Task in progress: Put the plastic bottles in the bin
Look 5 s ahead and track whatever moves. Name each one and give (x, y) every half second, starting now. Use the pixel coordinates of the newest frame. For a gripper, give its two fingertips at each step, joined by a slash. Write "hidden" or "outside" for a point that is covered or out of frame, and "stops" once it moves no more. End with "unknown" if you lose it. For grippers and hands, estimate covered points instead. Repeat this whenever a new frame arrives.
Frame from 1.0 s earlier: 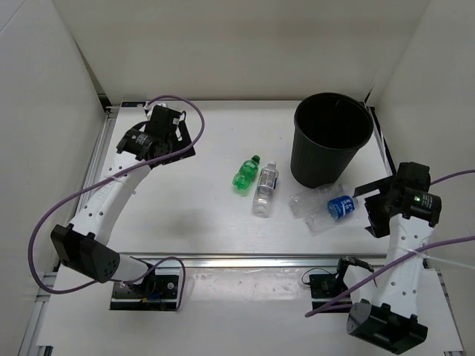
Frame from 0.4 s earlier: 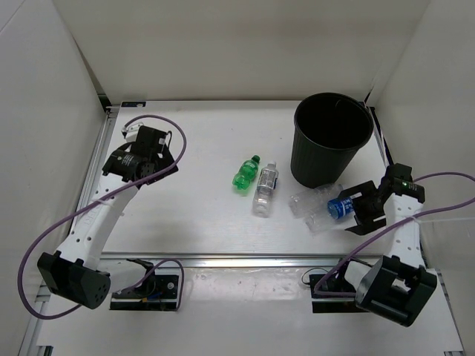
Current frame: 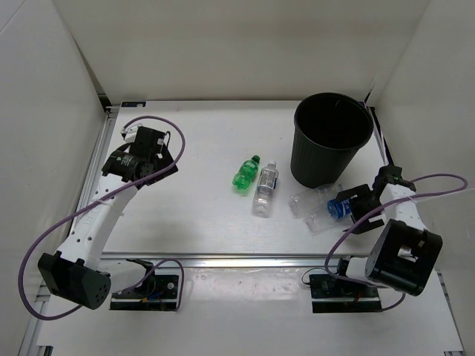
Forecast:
clear bottle with blue label: (332, 212) (339, 221) (363, 154) (361, 98) (321, 150) hidden hidden hidden hidden hidden hidden
green bottle: (246, 174) (246, 174) (246, 174) (246, 174) (246, 174) (246, 174) (245, 171) (254, 115) (302, 84) (343, 141) hidden
clear unlabeled bottle: (316, 200) (318, 203) (321, 211) (320, 208) (318, 204) (319, 206) stops
robot's left gripper: (143, 182)/(169, 169) (146, 188)/(171, 176) (150, 186)/(176, 175) (172, 189)/(196, 179) (218, 156)/(241, 152) (229, 171)/(251, 169) (237, 175)/(252, 173) (245, 110)/(258, 102) (313, 90)/(318, 83) (316, 95)/(326, 84) (221, 109)/(235, 100)
robot's right gripper: (334, 205)/(344, 229) (334, 213)/(342, 229) (363, 154)/(372, 173) (333, 81)/(359, 95) (341, 100)/(370, 115) (340, 125)/(368, 140) (351, 138)/(379, 154) (351, 142)/(379, 158) (360, 145)/(389, 162) (370, 159)/(401, 176) (339, 191)/(355, 216)

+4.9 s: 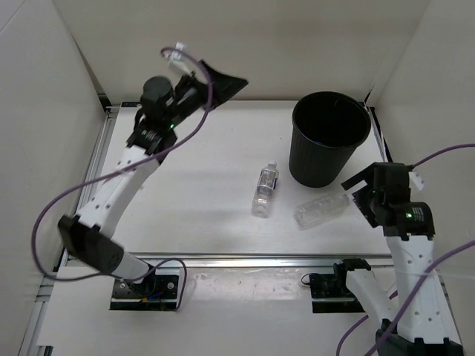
clear unlabeled bottle: (321, 210) (318, 206) (318, 204) (333, 180) (371, 102) hidden hidden hidden hidden hidden hidden
clear bottle with white label: (265, 190) (265, 190) (265, 190) (265, 190) (265, 190) (265, 190) (265, 190) (264, 192) (267, 145) (295, 57) (336, 115)
robot's left gripper: (233, 89)/(247, 81) (212, 135)/(226, 124) (213, 140)/(226, 129) (215, 141)/(228, 128) (239, 140)/(254, 132) (256, 163)/(273, 161) (252, 183)/(270, 183) (261, 184)/(269, 183) (258, 150)/(267, 148) (286, 47)/(293, 46) (309, 94)/(327, 94)
robot's right gripper: (346, 185)/(364, 209) (326, 188)/(336, 213) (322, 194)/(326, 204) (333, 188)/(338, 200) (381, 83)/(390, 98) (359, 95)/(380, 116) (357, 109)/(379, 129) (360, 119)/(383, 139) (355, 131)/(377, 151) (356, 136)/(378, 156) (362, 145)/(386, 165)

